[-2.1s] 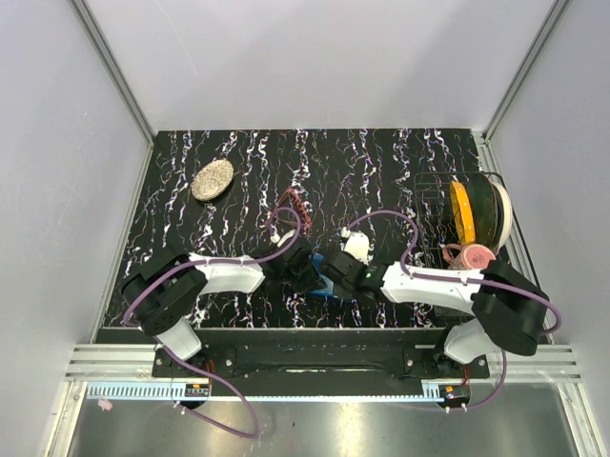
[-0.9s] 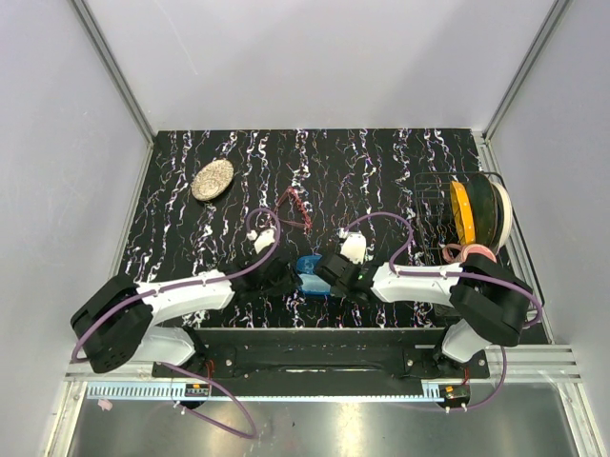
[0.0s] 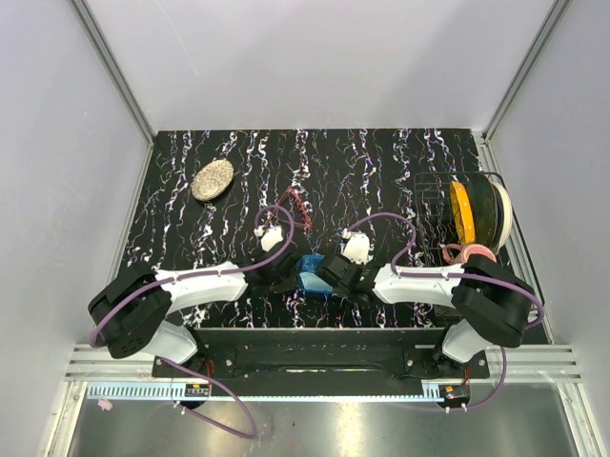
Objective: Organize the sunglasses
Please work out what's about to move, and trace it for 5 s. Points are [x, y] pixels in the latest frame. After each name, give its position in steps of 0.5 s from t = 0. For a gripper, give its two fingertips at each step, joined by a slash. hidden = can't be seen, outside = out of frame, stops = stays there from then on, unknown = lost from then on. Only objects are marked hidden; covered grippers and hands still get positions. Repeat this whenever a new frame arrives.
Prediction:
right gripper: [317, 273]/[320, 268] [318, 273]/[321, 268] [323, 280]/[324, 273] [324, 283]/[323, 276] [321, 284]/[320, 277] [319, 285]/[317, 278] [316, 286]/[314, 278] [313, 286]/[311, 279] [316, 287]/[314, 279] [325, 288]/[324, 280] [334, 287]/[333, 279]

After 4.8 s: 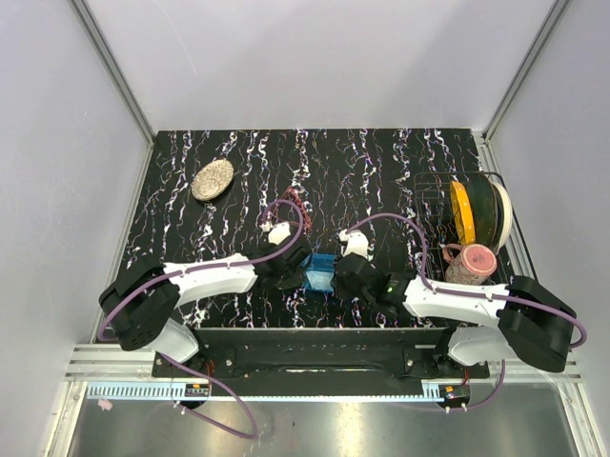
blue glasses case: [326, 273] [326, 275] [323, 273] [320, 272] [318, 271] [316, 270] [316, 270] [313, 269] [310, 267] stops
light blue cleaning cloth: [325, 281] [325, 284] [321, 282] [318, 281] [315, 279] [314, 278] [314, 278] [312, 277] [309, 275] stops
left gripper: [302, 284]/[307, 274] [301, 284]/[306, 274] [300, 281]/[308, 272] [301, 278]/[311, 270] [301, 276]/[311, 271] [296, 275]/[308, 271] [296, 277]/[307, 273] [295, 275]/[307, 271] [294, 269]/[306, 266] [288, 263]/[299, 259] [293, 268]/[305, 264]
right gripper: [335, 288]/[335, 281] [331, 284]/[329, 275] [326, 282]/[324, 273] [324, 283]/[322, 274] [322, 284]/[321, 275] [321, 284]/[320, 275] [320, 284]/[320, 275] [319, 283]/[319, 275] [317, 283]/[317, 274] stops

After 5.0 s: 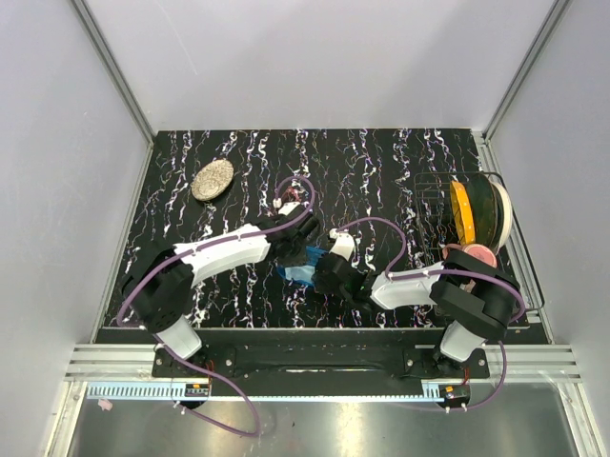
blue glasses case: [308, 267] [309, 267] [309, 267] [310, 267] [318, 271] [322, 271] [321, 270] stops
light blue cleaning cloth: [306, 274] [307, 275] [307, 275] [308, 276] [316, 280] stops
left gripper: [294, 267]/[306, 263] [289, 275]/[301, 271] [287, 274]/[298, 270] [286, 272]/[297, 268] [291, 277]/[303, 272] [295, 276]/[306, 271] [297, 275]/[308, 270] [297, 272]/[308, 267] [280, 249]/[291, 243] [271, 222]/[284, 211] [281, 217]/[296, 201]
right gripper: [315, 282]/[315, 273] [315, 282]/[315, 273] [315, 281]/[315, 272] [316, 281]/[316, 272] [322, 281]/[321, 272] [330, 281]/[329, 273] [338, 282]/[337, 273] [340, 280]/[338, 272] [338, 268]/[337, 258] [338, 248]/[338, 237] [346, 239]/[345, 227]

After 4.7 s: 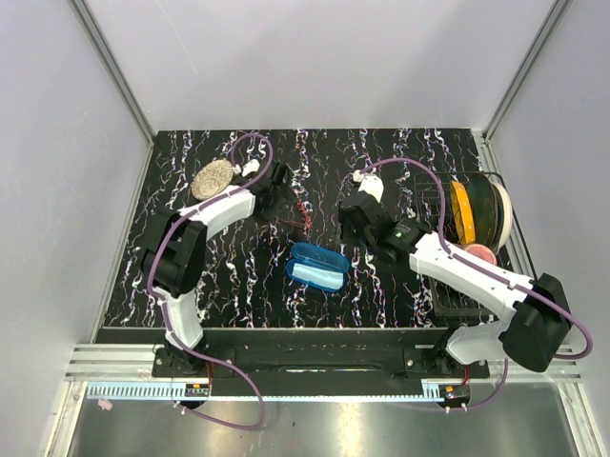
pink sunglasses: [295, 208] [297, 207] [297, 207] [298, 207] [298, 206] [303, 198] [298, 190] [288, 202] [288, 223] [290, 226] [287, 228]
left gripper: [277, 213]/[293, 198] [284, 220]/[299, 205] [288, 223]/[302, 208] [290, 223]/[304, 210] [294, 220]/[302, 213] [292, 205]/[297, 201] [281, 191]/[284, 189] [274, 198]/[275, 194] [279, 214]/[280, 210] [283, 215]/[283, 211] [277, 210]/[277, 206]
right gripper: [342, 240]/[341, 228] [349, 238]/[348, 226] [354, 238]/[353, 227] [356, 240]/[355, 228] [356, 240]/[356, 228] [356, 239]/[357, 228] [361, 224]/[356, 211] [343, 216]/[338, 206] [314, 224]/[313, 217] [300, 225]/[301, 219] [312, 205]/[312, 200]

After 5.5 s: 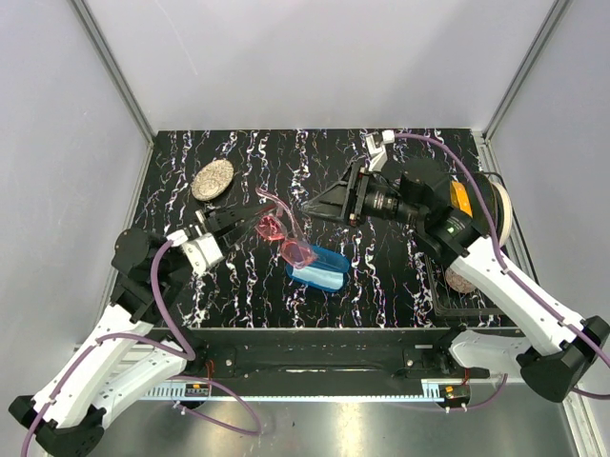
pink sunglasses: [286, 232] [293, 231] [300, 229] [297, 229] [294, 226] [295, 227] [294, 226] [292, 213] [291, 202] [302, 215] [326, 225]
left gripper: [273, 207]/[273, 203] [280, 205]/[279, 201] [287, 203]/[286, 199] [287, 214]/[284, 194] [272, 221]/[258, 190] [276, 215]/[273, 189] [287, 213]/[296, 194] [282, 217]/[286, 207] [281, 220]/[283, 217] [310, 209]/[311, 205] [286, 217]/[288, 213]
right gripper: [302, 210]/[302, 205] [300, 218]/[302, 210] [298, 226]/[302, 215] [297, 226]/[300, 218] [294, 225]/[297, 219] [295, 224]/[297, 220] [295, 222]/[297, 217] [294, 212]/[295, 207] [295, 203]/[296, 199] [304, 213]/[306, 209] [327, 225]/[328, 221]

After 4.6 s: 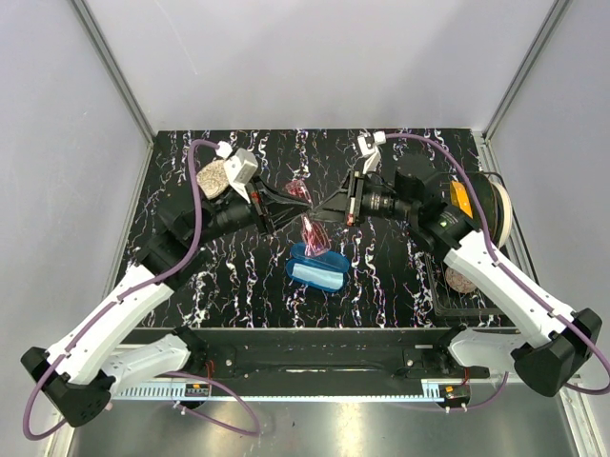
blue glasses case: [317, 268] [317, 268] [317, 268] [317, 268] [317, 268] [317, 270] [320, 271] [320, 265] [309, 247] [304, 245] [303, 244]
light blue cleaning cloth: [317, 276] [317, 276] [317, 276] [317, 276] [317, 276] [318, 279] [325, 278] [327, 270] [317, 250] [313, 246] [312, 244]
pink sunglasses: [308, 218] [333, 227] [355, 253] [358, 255] [360, 255] [362, 256] [362, 256] [363, 258] [359, 259] [334, 247] [325, 242]
left gripper: [310, 207]/[311, 203] [276, 222]/[279, 217] [297, 257]/[305, 250] [304, 254]/[317, 251] [308, 260]/[323, 262] [309, 258]/[320, 260] [310, 253]/[317, 256] [307, 249]/[314, 251] [293, 241]/[299, 239] [290, 245]/[296, 243] [289, 247]/[295, 245]
right gripper: [308, 217]/[309, 213] [335, 228]/[336, 225] [357, 254]/[358, 250] [360, 255]/[361, 252] [362, 256]/[363, 252] [363, 256]/[364, 252] [363, 256]/[364, 253] [365, 258]/[366, 255] [363, 260]/[364, 256] [337, 247]/[338, 243] [328, 242]/[329, 237]

